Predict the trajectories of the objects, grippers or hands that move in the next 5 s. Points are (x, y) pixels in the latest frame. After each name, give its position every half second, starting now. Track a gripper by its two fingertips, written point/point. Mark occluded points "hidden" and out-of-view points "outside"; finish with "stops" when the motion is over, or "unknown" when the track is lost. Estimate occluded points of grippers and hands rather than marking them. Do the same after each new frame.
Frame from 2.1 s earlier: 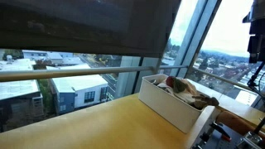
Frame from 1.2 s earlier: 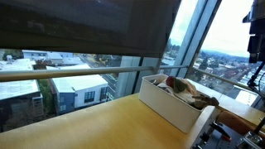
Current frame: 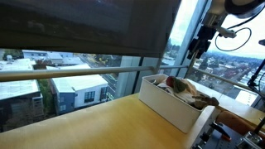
red plush radish with green leaves: (176, 84) (176, 84) (176, 84) (176, 84) (176, 85) (181, 84) (191, 77) (183, 62) (169, 82) (154, 110) (144, 126)
gripper: (197, 58)/(189, 59) (184, 73)/(176, 75) (182, 75)/(174, 78) (177, 80)/(170, 83) (173, 84)/(168, 86) (176, 86)/(175, 87) (185, 78)/(184, 78) (177, 61)/(175, 62) (153, 73)/(151, 74) (152, 78)/(146, 79) (162, 73)/(153, 76)

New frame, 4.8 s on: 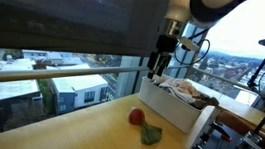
white towel: (177, 92) (177, 92) (177, 92) (177, 92) (178, 94) (178, 95) (178, 95) (180, 87) (183, 64) (169, 64) (154, 82)
gripper: (159, 76)/(150, 78) (167, 70)/(158, 72) (175, 74)/(167, 77) (176, 87)/(169, 91) (174, 99)/(166, 103) (173, 106)/(168, 109) (173, 104)/(172, 104) (180, 86)/(180, 86) (184, 51)/(184, 51) (170, 27)/(170, 27) (160, 51)/(159, 51)

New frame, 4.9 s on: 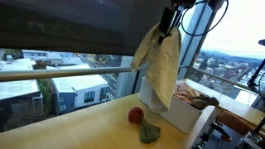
white towel: (159, 67) (139, 122) (136, 127) stops
brown plush moose: (203, 103) (203, 103) (203, 103) (203, 103) (203, 103) (203, 101) (200, 95) (198, 88) (192, 77) (182, 59) (175, 67)
gripper: (160, 45)/(160, 45) (165, 57)/(161, 57) (183, 63)/(176, 64) (199, 82)/(193, 86) (206, 92)/(201, 97) (211, 97)/(205, 103) (210, 102)/(207, 104) (208, 97)/(206, 98) (209, 65)/(207, 66) (197, 51)/(197, 52) (188, 61)/(187, 61)

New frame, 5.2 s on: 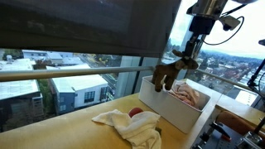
brown plush moose: (173, 70) (162, 116) (160, 121) stops
peach cloth: (182, 92) (182, 92) (182, 92) (182, 92) (182, 92) (182, 92) (182, 95) (183, 98) (183, 92) (181, 86) (170, 79)
gripper: (186, 63)/(185, 64) (186, 64)/(182, 66) (190, 62)/(184, 65) (189, 64)/(182, 67) (178, 69)/(171, 73) (175, 85)/(169, 90) (175, 96)/(170, 100) (174, 105)/(170, 108) (174, 100)/(173, 102) (179, 76)/(179, 76) (180, 45)/(179, 46)

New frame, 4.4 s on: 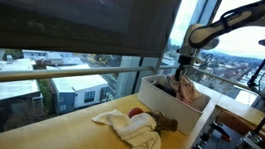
peach cloth: (183, 87) (172, 81) (162, 74) (152, 72) (145, 99) (140, 113) stops
gripper: (178, 82)/(178, 82) (181, 51)/(180, 51) (168, 33)/(168, 33) (156, 56)/(156, 57) (156, 64)/(155, 68) (168, 56)/(165, 60) (178, 64)/(174, 67) (172, 77)/(168, 83) (169, 92)/(166, 98) (169, 101)/(166, 107) (169, 100)/(168, 103)

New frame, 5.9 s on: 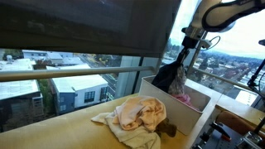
dark navy garment: (166, 79) (164, 62) (158, 43) (140, 51) (120, 66) (128, 65) (109, 115) (106, 121) stops
checkered cloth: (177, 85) (175, 70) (173, 55) (161, 66) (145, 86) (144, 89) (142, 119) (142, 123) stops
bright pink cloth: (183, 101) (183, 101) (184, 105) (186, 107) stops
gripper: (178, 66)/(178, 67) (177, 37)/(176, 37) outside outside outside outside outside (173, 27)/(171, 28) (182, 60)/(180, 62) (185, 83)/(182, 88) (186, 93)/(183, 100)

